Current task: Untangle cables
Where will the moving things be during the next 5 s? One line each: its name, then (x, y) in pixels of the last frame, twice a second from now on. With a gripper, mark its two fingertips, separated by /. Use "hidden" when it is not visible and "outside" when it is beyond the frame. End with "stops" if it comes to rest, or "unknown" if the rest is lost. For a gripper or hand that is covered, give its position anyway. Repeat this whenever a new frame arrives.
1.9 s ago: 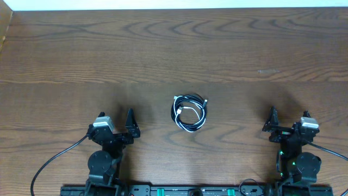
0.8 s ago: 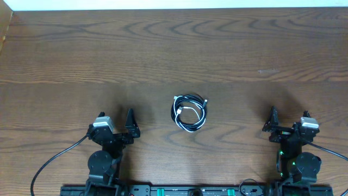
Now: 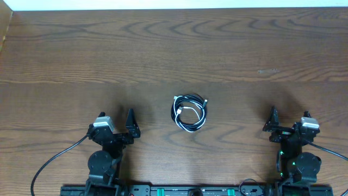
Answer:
robot's left gripper: (104, 114)/(130, 111) (111, 118)/(137, 116) (125, 101)/(151, 101) (130, 95)/(156, 94) (144, 108)/(170, 108) (168, 112)/(187, 113) (171, 116)/(189, 118) (170, 113)/(185, 114) (173, 116)/(181, 117) (175, 116)/(180, 116) (178, 117)/(181, 117)
robot's right gripper: (274, 106)/(304, 111) (268, 104)/(297, 105) (253, 87)/(279, 83) (232, 94)/(253, 89) (216, 95)/(238, 85) (231, 84)/(258, 79) stops

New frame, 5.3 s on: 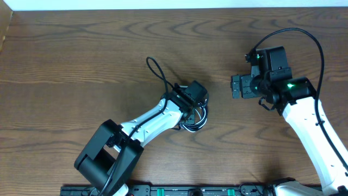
white cable: (191, 114) (192, 114) (189, 113) (187, 113) (188, 113) (187, 115) (174, 128) (173, 128) (171, 126) (177, 109) (200, 70)
long black cable: (190, 113) (192, 113) (190, 111) (190, 110) (191, 111) (191, 114) (187, 136) (188, 139) (186, 138) (186, 120) (196, 69)
short black cable: (190, 113) (192, 113) (190, 112) (189, 111) (189, 111) (189, 113) (177, 125) (176, 125) (174, 124) (179, 107) (203, 70)
robot's left gripper: (175, 117)/(185, 118) (178, 118)/(180, 118) (176, 120)/(177, 120) (185, 98)/(186, 98) (186, 95)/(188, 95) (176, 96)/(194, 101) (166, 102)/(190, 109) (164, 101)/(185, 106) (153, 98)/(174, 98) (129, 106)/(148, 99) (129, 109)/(149, 102)
robot's right gripper: (232, 83)/(260, 80) (232, 84)/(260, 80) (232, 83)/(260, 79) (216, 93)/(239, 87) (206, 99)/(227, 89) (200, 101)/(221, 93) (187, 107)/(207, 105) (177, 120)/(190, 115) (184, 115)/(189, 114) (196, 106)/(196, 106) (208, 40)/(208, 40)

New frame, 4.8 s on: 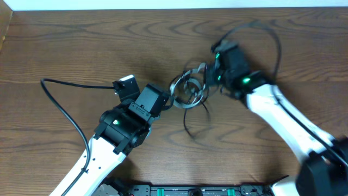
white cable: (188, 87) (210, 76) (217, 98) (218, 100) (219, 102) (217, 101) (209, 91) (205, 76) (223, 48) hidden (279, 48)
long black cable: (191, 97) (204, 68) (211, 91) (207, 99) (204, 106) (204, 105) (203, 101) (201, 97) stops
short black cable: (190, 87) (214, 72) (220, 88) (219, 88) (219, 88) (220, 85) (220, 82) (221, 78) (222, 75) stops
robot's left gripper: (128, 108)/(147, 101) (134, 108)/(149, 102) (132, 108)/(148, 102) (124, 113)/(141, 108) (123, 114)/(141, 109) (123, 114)/(141, 109) (127, 113)/(136, 110) stops
robot's right gripper: (207, 70)/(207, 70) (221, 34)/(221, 34) (202, 81)/(228, 74) (209, 97)/(234, 94) (229, 103)/(248, 101) (229, 106)/(242, 105) (218, 92)/(218, 92) (214, 42)/(214, 42) outside outside outside

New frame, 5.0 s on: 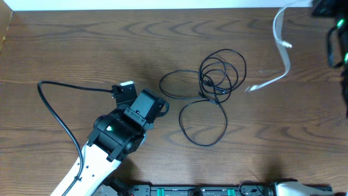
white cable: (279, 48) hidden (346, 94) hidden hidden hidden hidden hidden hidden hidden hidden
long black cable: (203, 99) (203, 99) (203, 99) (203, 99) (203, 99) (203, 99) (203, 99) (203, 99) (204, 90) (213, 57) (237, 54)
short black cable: (222, 75) (222, 75) (222, 75) (222, 75) (222, 75) (222, 75) (222, 75) (222, 75) (223, 75) (224, 73) (227, 67)
robot's left gripper: (129, 113)/(134, 112) (128, 114)/(133, 113) (128, 114)/(133, 113) (128, 114)/(133, 113) (128, 114)/(133, 113) (128, 114)/(133, 113) (123, 114)/(139, 111) (109, 105)/(132, 101) (113, 107)/(134, 103) (115, 106)/(137, 101) (128, 100)/(148, 95)
robot's right gripper: outside outside outside outside outside outside (265, 51)/(281, 49) (214, 78)/(230, 63) (215, 74)/(222, 72) outside outside

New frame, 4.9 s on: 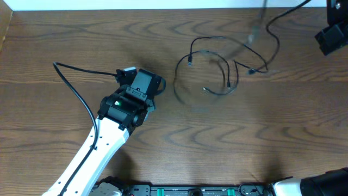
long black cable: (238, 53) (233, 57) (256, 66) (262, 67) (257, 67) (258, 72) (279, 79) (284, 79) (263, 70) (258, 74) (259, 74)
short black cable: (228, 64) (223, 78) (221, 81) (222, 85) (165, 62) (115, 74) (91, 98) (101, 91) (115, 89) (117, 90) (117, 91)
robot's left gripper: (123, 101)/(144, 97) (170, 85)/(186, 92) (197, 78)/(208, 90) (227, 94)/(228, 96) (164, 30)/(165, 31) (62, 69)/(63, 68) (22, 110)/(22, 109) (73, 69)/(74, 68) (101, 70)/(102, 70) (103, 73)/(103, 73) (104, 76)/(105, 76)
robot's right gripper: outside outside outside (345, 6)/(345, 6) (347, 3)/(347, 3) outside outside outside (265, 54)/(265, 54) (245, 80)/(245, 80) (239, 93)/(253, 88)

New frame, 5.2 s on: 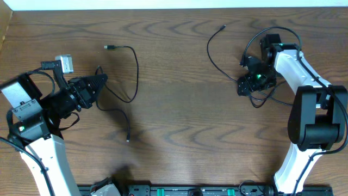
long black cable: (260, 75) (260, 75) (262, 74) (274, 68) (279, 67) (284, 65) (291, 73) stops
robot's right gripper: (240, 93)/(256, 87) (244, 92)/(261, 86) (247, 86)/(262, 82) (259, 84)/(259, 84) (277, 41)/(277, 41) outside outside outside (330, 40)/(346, 56) (287, 52)/(296, 75) (251, 36)/(255, 59)

